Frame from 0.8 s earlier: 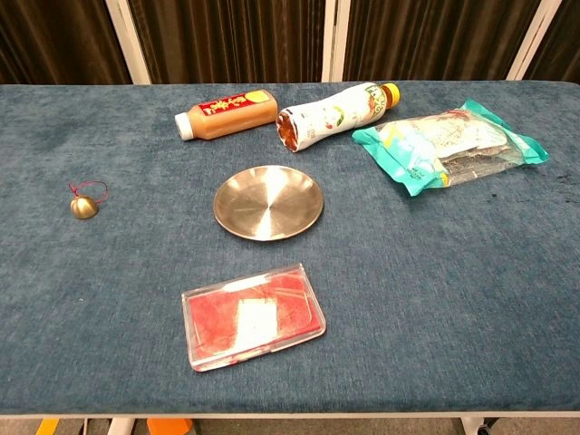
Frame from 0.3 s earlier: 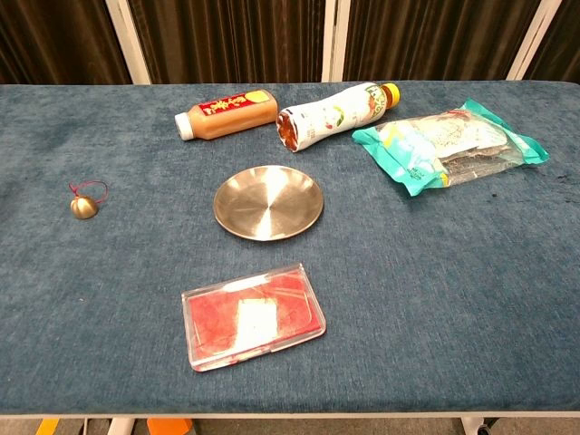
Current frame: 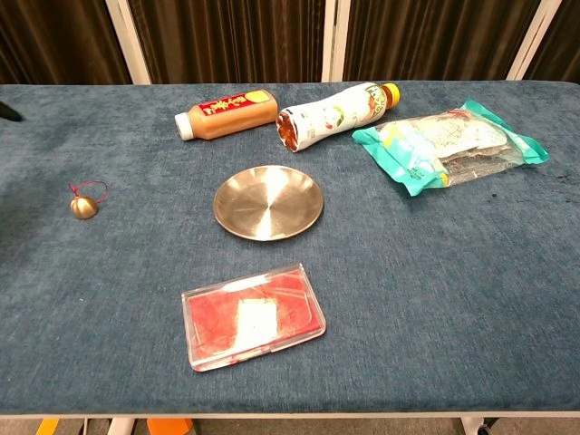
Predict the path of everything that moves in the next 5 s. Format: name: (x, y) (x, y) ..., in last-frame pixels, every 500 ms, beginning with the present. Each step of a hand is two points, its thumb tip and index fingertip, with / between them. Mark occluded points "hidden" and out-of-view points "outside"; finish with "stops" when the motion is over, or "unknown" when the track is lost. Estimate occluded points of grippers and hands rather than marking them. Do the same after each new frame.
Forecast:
small brass bell with red string: (84, 206) (84, 206) (84, 206) (85, 206) (85, 206) (84, 201) (78, 154) (58, 132) (67, 137) (81, 169) (92, 188)
left robot hand: (0, 179)/(22, 120) (62, 208)/(84, 166) (73, 206)/(86, 181) (78, 205)/(83, 192) (77, 199)/(80, 194) (77, 190)/(79, 188) (67, 144)/(71, 140) (51, 120)/(54, 119) (56, 124)/(59, 123) (70, 159)/(73, 156) (82, 179)/(84, 176)

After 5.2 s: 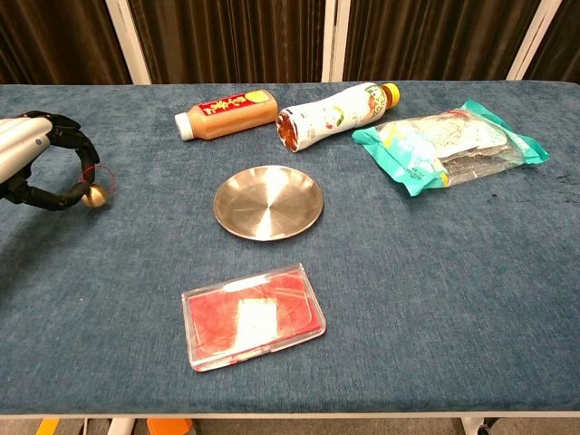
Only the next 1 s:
left robot hand: (87, 186)/(88, 182) (82, 194)/(83, 190) (67, 181)/(83, 131)

